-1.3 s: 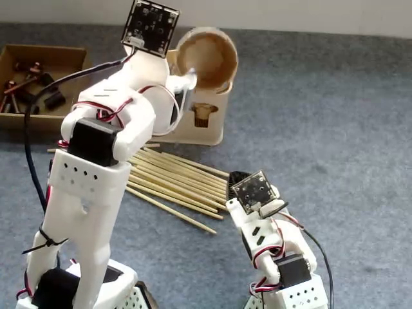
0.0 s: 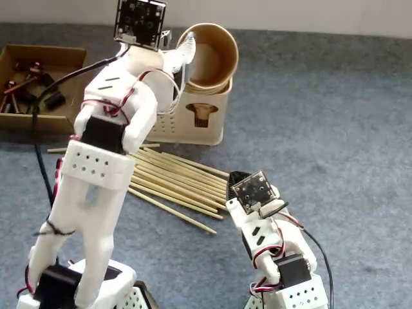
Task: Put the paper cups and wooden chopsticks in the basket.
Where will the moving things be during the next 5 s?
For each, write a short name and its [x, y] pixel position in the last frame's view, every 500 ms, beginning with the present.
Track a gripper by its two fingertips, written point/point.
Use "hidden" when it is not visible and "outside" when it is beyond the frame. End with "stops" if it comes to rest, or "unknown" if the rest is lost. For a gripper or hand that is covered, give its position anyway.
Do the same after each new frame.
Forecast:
left gripper: [166, 35]/[192, 33] [165, 44]/[190, 44] [163, 53]/[187, 54] [159, 64]/[181, 66] [143, 84]/[162, 86] [128, 104]/[142, 105] [111, 131]/[123, 132] [93, 169]/[104, 169] [87, 185]/[98, 185] stops
right gripper: [230, 174]/[234, 173] [230, 174]/[234, 173] [230, 174]/[234, 173] [230, 174]/[234, 173] [230, 174]/[234, 173] [230, 174]/[234, 173] [230, 174]/[234, 173] [230, 174]/[234, 173] [230, 174]/[234, 173] [239, 178]/[244, 176] [239, 174]/[244, 170]

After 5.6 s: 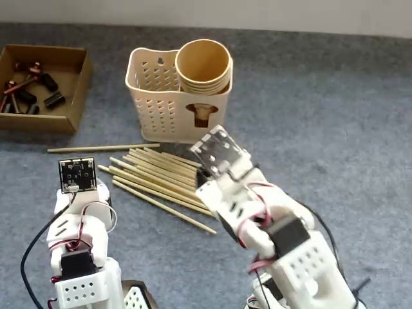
wooden chopstick: [180, 185] [180, 185] [180, 185] [179, 185] [178, 186] [176, 174] [174, 143] [172, 112] [154, 69] [138, 36] [147, 56]
right gripper: [198, 170]/[209, 164] [175, 188]/[189, 175] [171, 197]/[186, 183] [172, 196]/[184, 184] [178, 191]/[184, 186] [181, 184]/[186, 180] [184, 167]/[189, 164] [187, 150]/[193, 147] [164, 111]/[172, 108] [143, 74]/[152, 69] [147, 68]/[157, 63]

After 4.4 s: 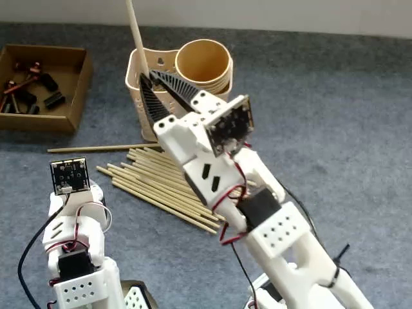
wooden chopstick: [136, 32] [145, 52] [155, 72] [165, 92] [168, 101] [170, 105] stops
left gripper: [80, 190]/[91, 189] [80, 190]/[91, 189] [80, 190]/[91, 189] [80, 190]/[91, 189] [80, 190]/[91, 189] [80, 190]/[91, 189] [81, 189]/[92, 188] [86, 189]/[97, 188] [94, 197]/[104, 197] [98, 222]/[108, 222] [99, 232]/[109, 232]
right gripper: [142, 75]/[151, 71] [146, 69]/[156, 64] [151, 63]/[162, 57] [155, 57]/[167, 50] [158, 65]/[171, 57] [169, 97]/[182, 88] [186, 149]/[200, 141] [199, 197]/[213, 188] [192, 219]/[205, 208] [190, 225]/[203, 213] [192, 227]/[205, 216]

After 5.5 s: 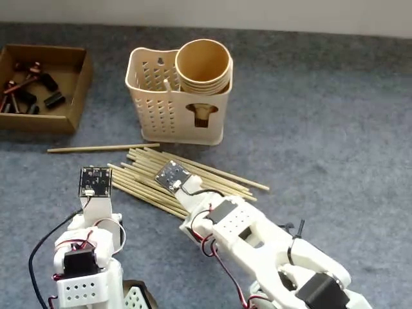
right gripper: [190, 223]/[202, 211] [189, 219]/[200, 208] [197, 213]/[208, 203] [202, 217]/[213, 207] [216, 221]/[228, 212] [207, 214]/[219, 205] [204, 216]/[216, 206] [201, 218]/[213, 207] [203, 218]/[215, 207] [203, 218]/[215, 207] [202, 215]/[212, 205]

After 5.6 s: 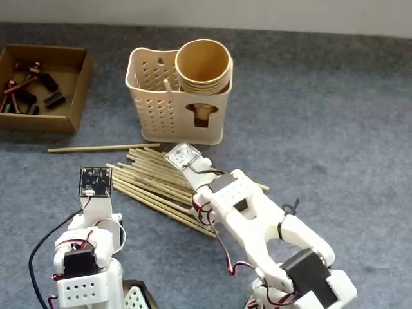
wooden chopstick: [164, 190] [172, 194] [186, 201] [200, 207] [203, 211] [206, 216] stops
right gripper: [200, 211]/[209, 202] [205, 213]/[212, 206] [211, 216]/[217, 210] [215, 219]/[221, 213] [217, 222]/[223, 216] [219, 226]/[226, 218] [219, 227]/[229, 217] [215, 226]/[228, 214] [207, 220]/[220, 209] [202, 217]/[214, 206] [202, 218]/[214, 207]

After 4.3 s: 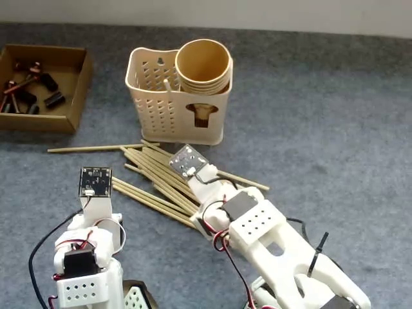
wooden chopstick: [205, 218] [205, 218] [205, 218] [196, 214] [200, 210] [197, 192] [191, 177] [191, 173] [192, 169] [193, 164] [194, 162]
right gripper: [202, 217]/[214, 205] [202, 218]/[214, 206] [202, 219]/[214, 207] [200, 220]/[209, 211] [204, 217]/[209, 212] [210, 214]/[215, 210] [212, 212]/[217, 208] [211, 209]/[217, 206] [211, 207]/[217, 204] [211, 204]/[217, 201] [210, 201]/[218, 198]

